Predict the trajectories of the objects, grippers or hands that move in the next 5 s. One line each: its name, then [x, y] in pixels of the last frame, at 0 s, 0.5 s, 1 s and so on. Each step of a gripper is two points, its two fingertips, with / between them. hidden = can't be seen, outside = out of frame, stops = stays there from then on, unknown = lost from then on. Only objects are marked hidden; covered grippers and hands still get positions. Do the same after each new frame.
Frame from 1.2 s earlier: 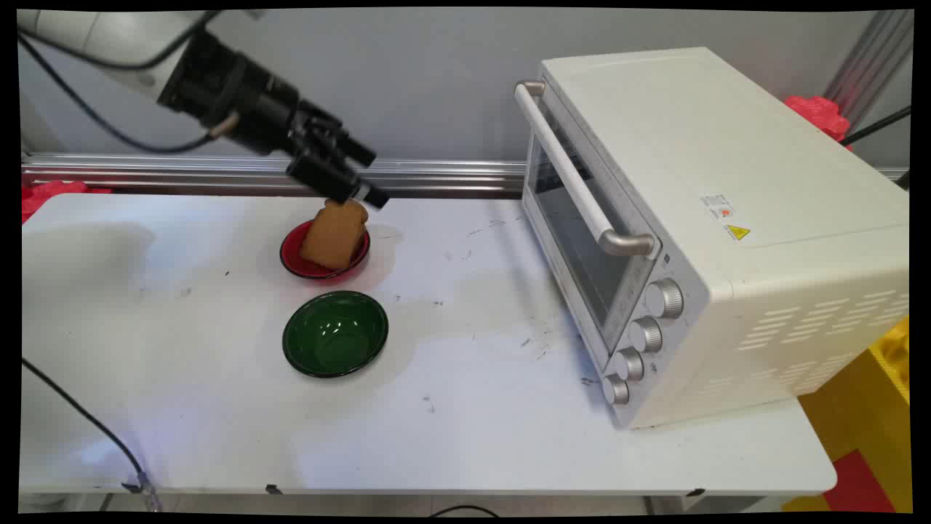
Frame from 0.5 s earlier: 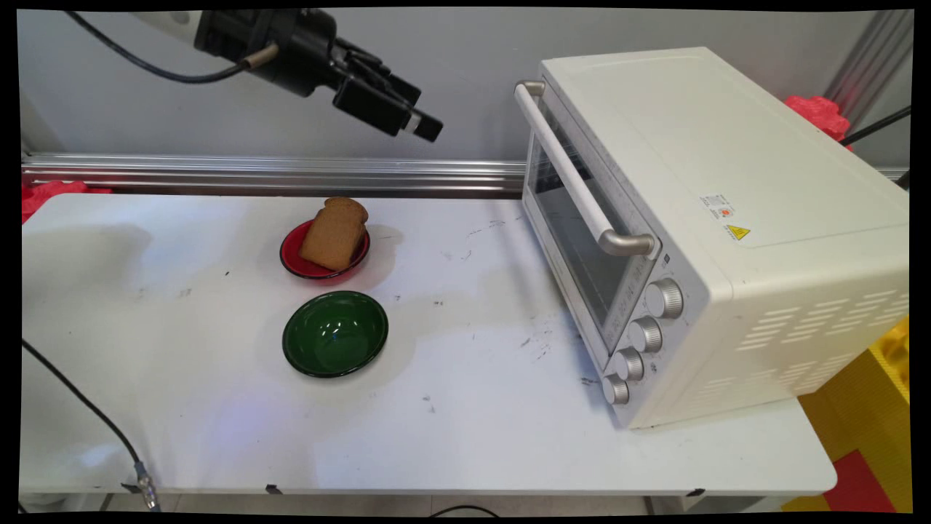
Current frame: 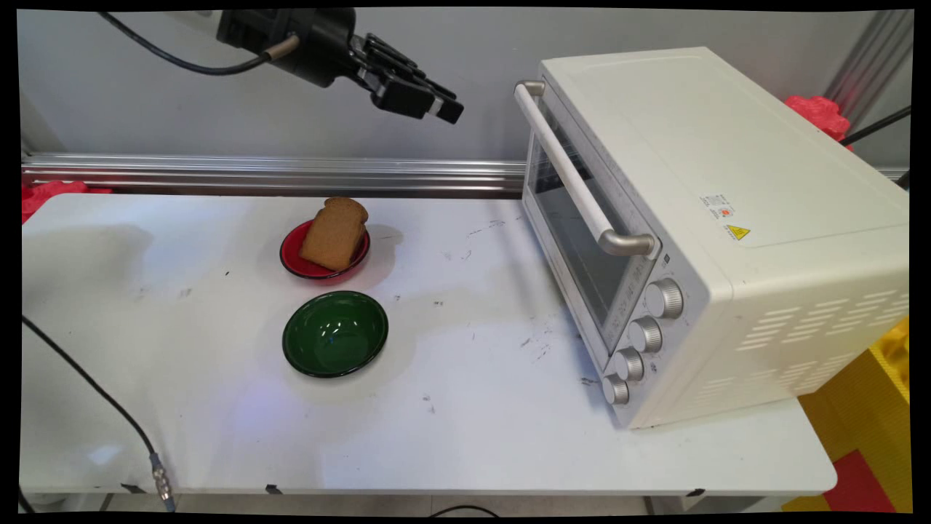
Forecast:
toaster oven door: [580, 217] [580, 217] [580, 217] [580, 217] [580, 217] [580, 217] [580, 217] [576, 218] [571, 219] [564, 221] [557, 224]
black robot gripper: [458, 115]/[451, 98] [481, 111]/[481, 103] [517, 117]/[517, 110] [552, 126]/[553, 119] [575, 137]/[577, 130] [583, 149]/[585, 141] [584, 155]/[587, 148] [574, 164]/[578, 157] [562, 173]/[567, 166] [549, 179]/[554, 172] [535, 187]/[540, 180]

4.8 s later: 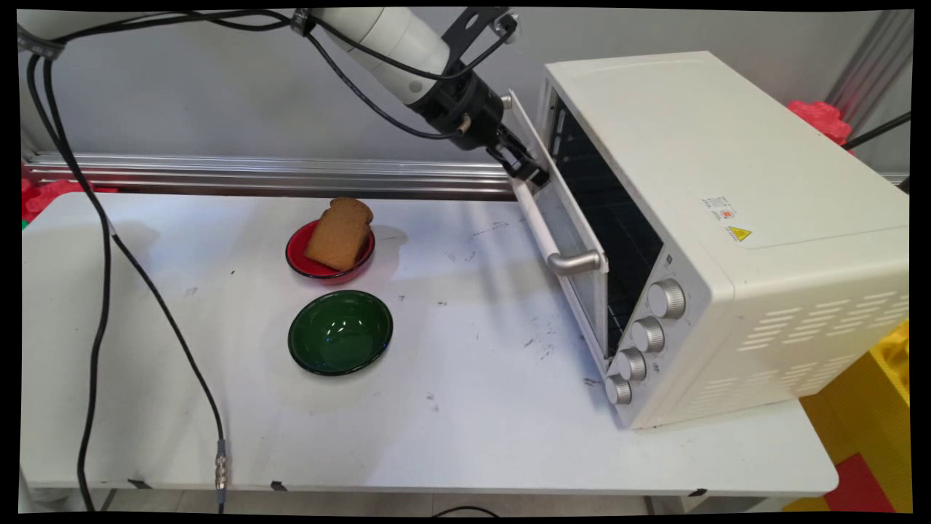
toaster oven door: [560, 223] [551, 226] [543, 229] [535, 233] [527, 237] [520, 241] [514, 245] [510, 248] [505, 253] [500, 257] [496, 262]
black robot gripper: [541, 183]/[545, 176] [527, 192]/[531, 185] [516, 200]/[520, 192] [504, 207]/[509, 200] [490, 215]/[495, 208] [477, 224]/[482, 216] [465, 231]/[471, 224] [457, 239]/[463, 232] [449, 247]/[455, 239] [441, 254]/[447, 247] [435, 263]/[441, 255]

